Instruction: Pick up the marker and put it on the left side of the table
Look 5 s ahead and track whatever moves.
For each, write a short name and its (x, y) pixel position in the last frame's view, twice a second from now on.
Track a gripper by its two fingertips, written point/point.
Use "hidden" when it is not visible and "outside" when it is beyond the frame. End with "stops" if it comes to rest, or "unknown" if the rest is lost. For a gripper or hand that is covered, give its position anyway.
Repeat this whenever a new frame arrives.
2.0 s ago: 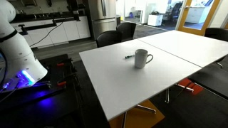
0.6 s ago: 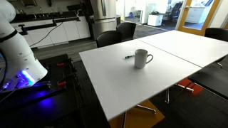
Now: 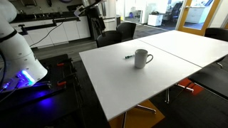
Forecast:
gripper: (104, 36)/(100, 35) (112, 42)/(107, 41) (115, 44)/(109, 42) (115, 44)/(109, 42) (119, 43)/(113, 42) (125, 48)/(119, 46) (129, 52)/(124, 50) (130, 56)/(126, 53) (130, 57)/(127, 55) (130, 57)/(129, 56) (130, 56)/(129, 55)

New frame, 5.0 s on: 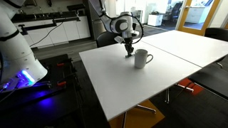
green marker: (131, 55) (126, 54) (122, 56) (120, 59) (119, 63) (119, 67) (123, 72) (131, 74) (132, 76) (133, 78) (133, 79)
gripper: (130, 56)/(129, 55) (125, 54)/(124, 54) (120, 56)/(119, 56) (116, 60)/(115, 59) (114, 64)/(114, 63) (115, 67)/(115, 66) (118, 72)/(119, 71) (126, 74)/(127, 72) (129, 76)/(130, 74) (128, 79)/(132, 73) (125, 75)/(130, 66)

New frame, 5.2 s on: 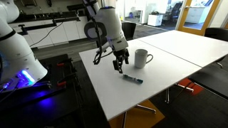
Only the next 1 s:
gripper: (122, 73)/(127, 64) (116, 65)/(120, 57) (114, 56)/(114, 50)

